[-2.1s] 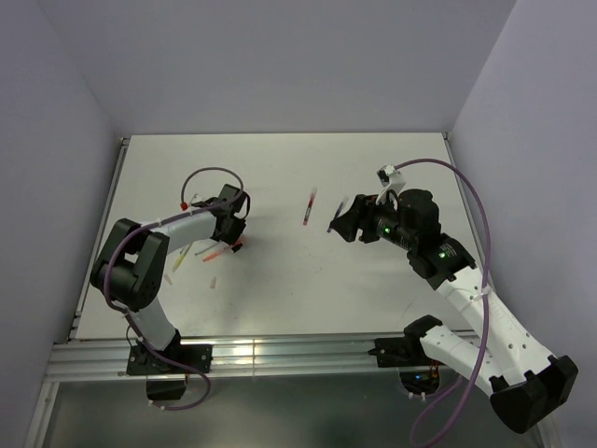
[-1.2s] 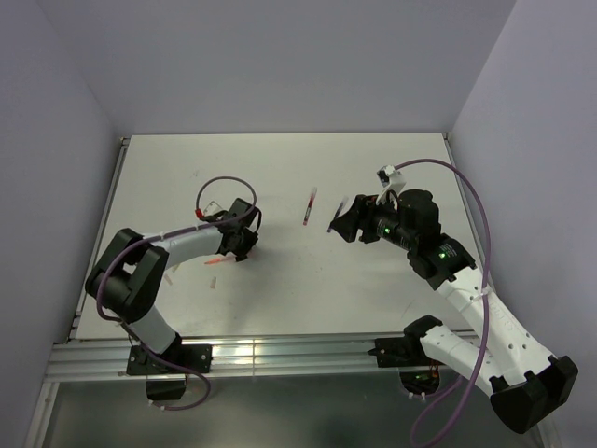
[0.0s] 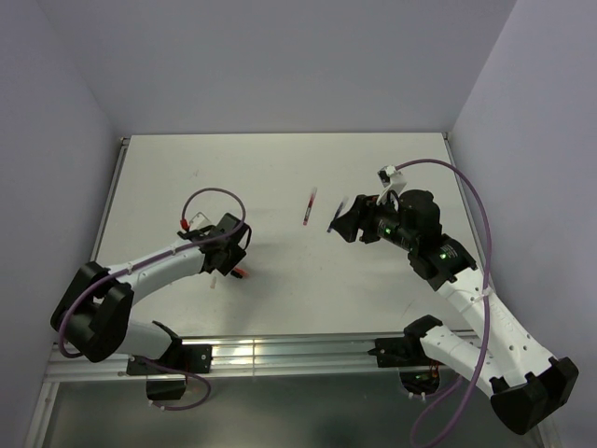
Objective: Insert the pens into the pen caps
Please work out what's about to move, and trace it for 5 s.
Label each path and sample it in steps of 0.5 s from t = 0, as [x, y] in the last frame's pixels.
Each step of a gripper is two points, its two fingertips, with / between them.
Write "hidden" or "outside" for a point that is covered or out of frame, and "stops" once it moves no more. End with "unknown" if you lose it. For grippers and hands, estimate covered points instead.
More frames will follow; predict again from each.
orange pen: [229, 265] [229, 264] [229, 264] [229, 264] [229, 266] [235, 268] [257, 238] [279, 232] [287, 231] [293, 231] [297, 230]
robot's left gripper: [231, 264]/[238, 257] [214, 262]/[221, 252] [212, 264]/[219, 255] [215, 260]/[221, 253] [218, 258]/[218, 258] [222, 258]/[222, 258] [246, 227]/[246, 227] [274, 214]/[274, 214] [280, 214]/[280, 214] [286, 213]/[286, 213] [291, 214]/[291, 214]
robot's right gripper: [332, 223]/[349, 220] [332, 223]/[349, 220] [332, 222]/[350, 219] [332, 223]/[349, 219] [332, 223]/[349, 220] [332, 223]/[349, 220] [312, 229]/[327, 225] [287, 240]/[302, 235] [282, 240]/[295, 236] [282, 239]/[293, 237] [288, 237]/[288, 236]

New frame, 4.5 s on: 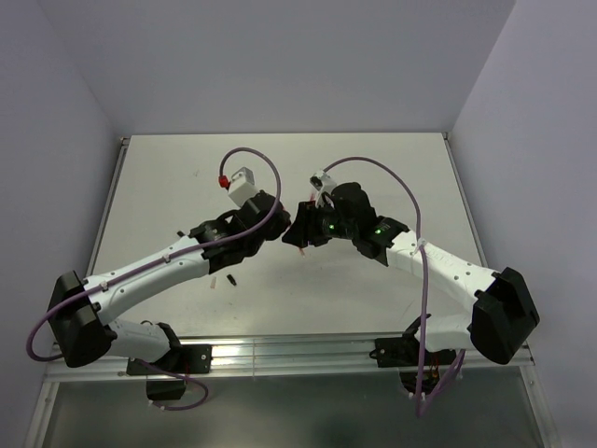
orange pen: [293, 231] [298, 230] [305, 226] [313, 225] [317, 227] stops
robot's left gripper: [286, 214]/[286, 214] [291, 214]/[291, 214] [256, 210]/[268, 201] [203, 267]/[211, 257] [200, 258]/[211, 252] [210, 267]/[221, 263] [203, 273]/[213, 267] [203, 279]/[213, 273] [206, 281]/[216, 275] stops
robot's right gripper: [282, 239]/[293, 236] [288, 236]/[288, 236] [293, 233]/[294, 233] [303, 229]/[304, 228] [307, 232]/[308, 232] stops

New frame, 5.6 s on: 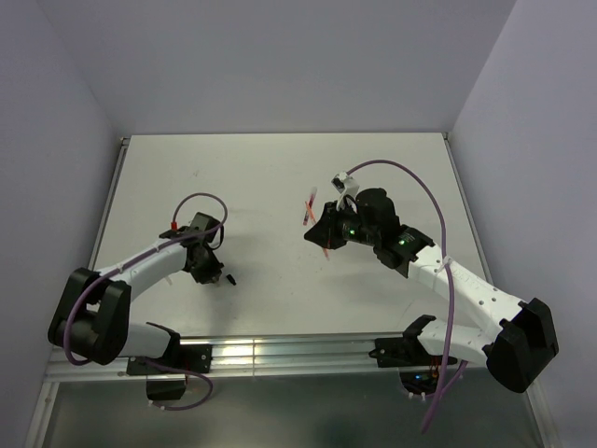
orange pen: [317, 231] [315, 232] [305, 232] [290, 223] [287, 212] [290, 208] stops
clear pinkish pen cap: [217, 281] [221, 271] [239, 222] [265, 164] [274, 165] [276, 164] [279, 167] stops
robot's left gripper: [214, 280]/[216, 278] [215, 278]/[216, 277] [233, 212]/[234, 211] [264, 158]/[264, 157] [273, 159]/[273, 159] [274, 157]/[275, 157] [279, 162]/[279, 162] stops
robot's right gripper: [306, 235]/[307, 235] [305, 236]/[306, 236] [296, 242]/[297, 242] [276, 230]/[277, 230] [273, 218]/[274, 217] [277, 213]/[277, 213] [279, 211]/[280, 210] [280, 210]/[280, 210] [277, 217]/[278, 216] [279, 215]/[280, 215] [281, 213]/[282, 213]

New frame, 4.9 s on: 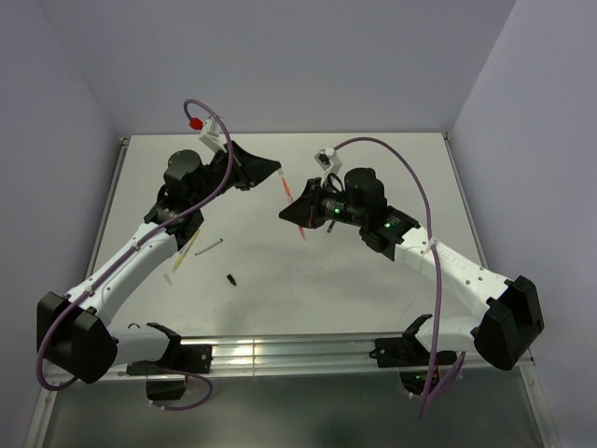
orange pen: [294, 208] [294, 207] [295, 207] [297, 206] [300, 206] [304, 210] [309, 213] [313, 214] [315, 216] [317, 215] [319, 206]
clear pinkish pen cap: [280, 170] [282, 171] [282, 172] [286, 173] [290, 176] [295, 179] [299, 181] [304, 183] [307, 184] [310, 182] [313, 173]
robot's left gripper: [278, 163]/[279, 163] [279, 164]/[280, 164] [280, 165]/[281, 165] [283, 167]/[284, 167] [290, 170]/[291, 170] [294, 175]/[295, 175] [300, 178]/[301, 178] [303, 181]/[303, 181] [310, 183]/[310, 183] [310, 180]/[311, 180] [316, 193]/[324, 199]
robot's right gripper: [280, 214]/[281, 213] [281, 213]/[282, 213] [281, 213]/[282, 213] [284, 213]/[285, 213] [288, 210]/[289, 210] [291, 213]/[292, 213] [296, 216]/[297, 215] [298, 218]/[299, 217] [302, 219]/[303, 219] [302, 217]/[303, 216] [304, 204]/[305, 203]

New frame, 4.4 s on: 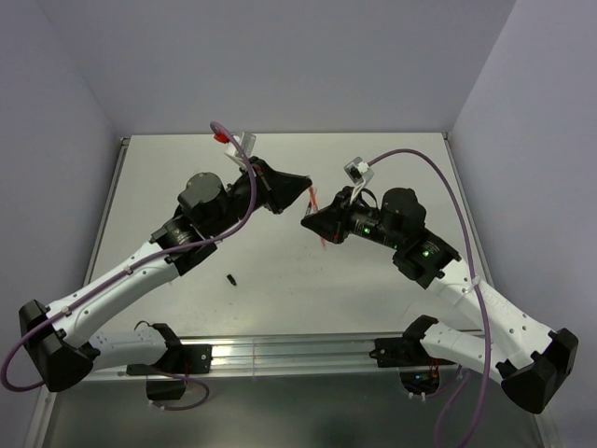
orange pen: [317, 217] [319, 208] [321, 199] [318, 201] [318, 202] [318, 202] [318, 201] [317, 203] [316, 208] [318, 212] [319, 215]
clear pinkish pen cap: [310, 184] [313, 175] [316, 166] [313, 170] hidden [312, 170] [313, 169] [313, 171] [310, 179] [311, 183] [312, 186]
robot's left gripper: [310, 181]/[311, 182] [315, 191]/[322, 195] [289, 167]/[303, 174] [306, 160]/[322, 166] [308, 163]/[323, 168] [316, 169]/[327, 174] [319, 169]/[322, 171] [323, 172]/[323, 172] [320, 180]/[320, 180] [320, 185]/[320, 185] [323, 188]/[323, 188]
robot's right gripper: [303, 218]/[304, 218] [304, 204]/[304, 203] [305, 202]/[306, 201] [301, 206]/[302, 205] [300, 207]/[301, 206] [301, 207]/[301, 206] [300, 206]/[301, 205] [301, 205]/[302, 204] [301, 212]/[302, 212] [303, 216]/[304, 215] [306, 219]/[307, 218]

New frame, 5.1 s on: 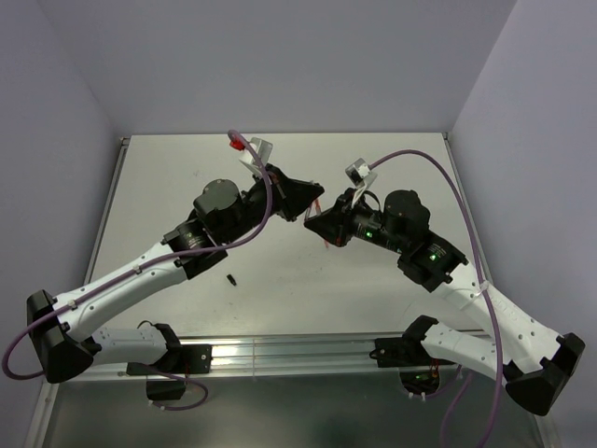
orange pen: [320, 216] [323, 221] [323, 224] [321, 216] [318, 203] stops
clear pinkish pen cap: [312, 187] [315, 194] [316, 197] [315, 187] [313, 171] hidden hidden hidden hidden [315, 166] [314, 171]
robot's left gripper: [323, 190]/[323, 190] [325, 195]/[325, 195] [326, 201]/[326, 201] [320, 197]/[321, 197] [286, 158]/[307, 162] [304, 145]/[323, 150] [315, 157]/[330, 163] [317, 160]/[326, 164] [318, 163]/[326, 165] [323, 166]/[323, 166] [322, 171]/[322, 171]
robot's right gripper: [306, 220]/[307, 219] [308, 225]/[309, 224] [310, 230]/[311, 229] [306, 229]/[307, 228] [302, 203]/[303, 202] [299, 207]/[300, 206] [299, 206]/[300, 205] stops

